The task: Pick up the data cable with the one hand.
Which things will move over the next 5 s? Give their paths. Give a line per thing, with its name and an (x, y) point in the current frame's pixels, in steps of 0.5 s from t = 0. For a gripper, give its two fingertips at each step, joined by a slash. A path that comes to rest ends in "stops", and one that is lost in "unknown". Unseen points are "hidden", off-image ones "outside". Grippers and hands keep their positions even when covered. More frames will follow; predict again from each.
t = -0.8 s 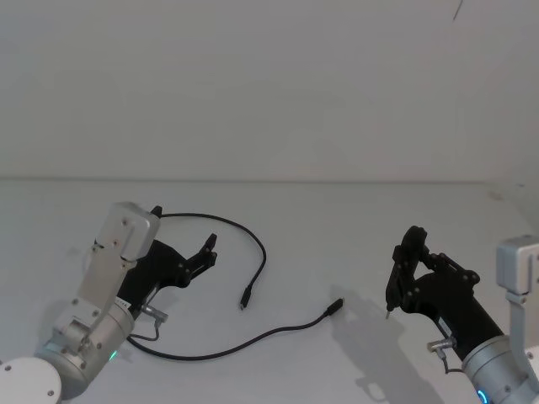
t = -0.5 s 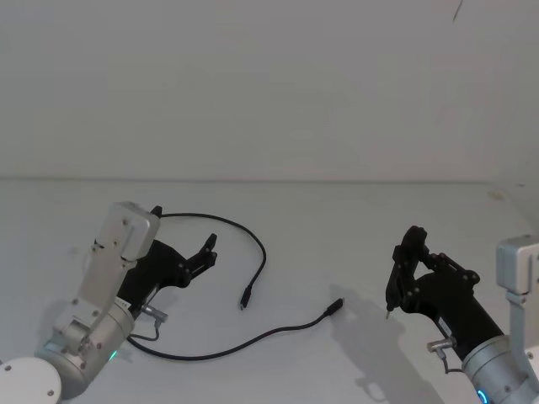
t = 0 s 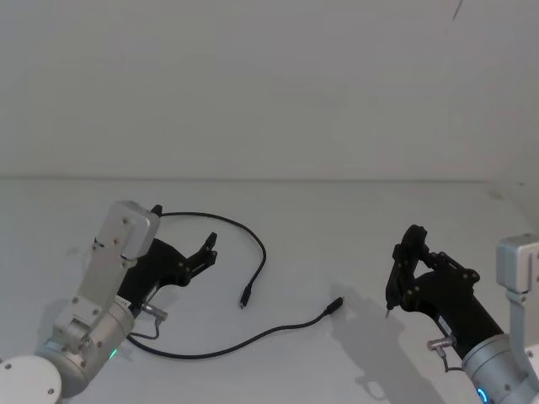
black data cable: (205, 287) (205, 287) (205, 287) (205, 287) (205, 287) (205, 287) (205, 287) (205, 287) (205, 286) (205, 284) (206, 276)
black screwdriver: (398, 277) (398, 277) (398, 277) (398, 277) (398, 277) (398, 277) (398, 277) (398, 277) (398, 277) (398, 276) (393, 249)
robot's left gripper: (162, 206)/(215, 235) (178, 208)/(228, 240) (204, 224)/(246, 263) (234, 255)/(265, 299) (267, 283)/(288, 330) (278, 292)/(296, 339) (279, 298)/(297, 345) (284, 306)/(298, 343) (287, 317)/(294, 333) (288, 323)/(289, 326) (291, 303)/(292, 306)
robot's right gripper: (400, 246)/(416, 242) (400, 246)/(416, 242) (400, 246)/(416, 242) (400, 246)/(416, 242) (400, 246)/(416, 242) (400, 246)/(416, 242) (400, 246)/(416, 242) (400, 246)/(416, 242) (400, 246)/(416, 242) (400, 245)/(416, 241) (398, 218)/(414, 214)

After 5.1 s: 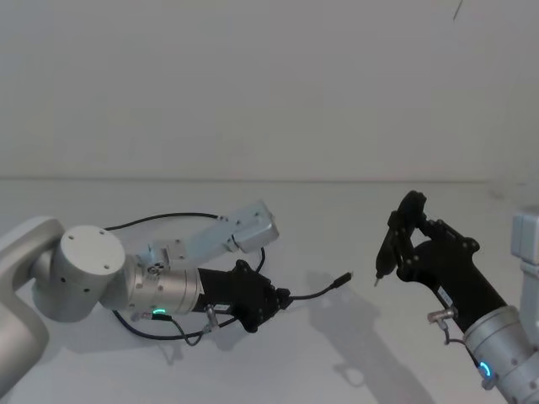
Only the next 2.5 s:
black screwdriver: (392, 244) (386, 226) (380, 211) (378, 209) (375, 208) (373, 206)
robot's left gripper: (291, 296)/(293, 300) (293, 280)/(294, 283) (293, 275)/(294, 279) stops
robot's right gripper: (396, 212)/(413, 208) (391, 191)/(407, 186) (382, 179)/(398, 174) (375, 178)/(391, 173) stops

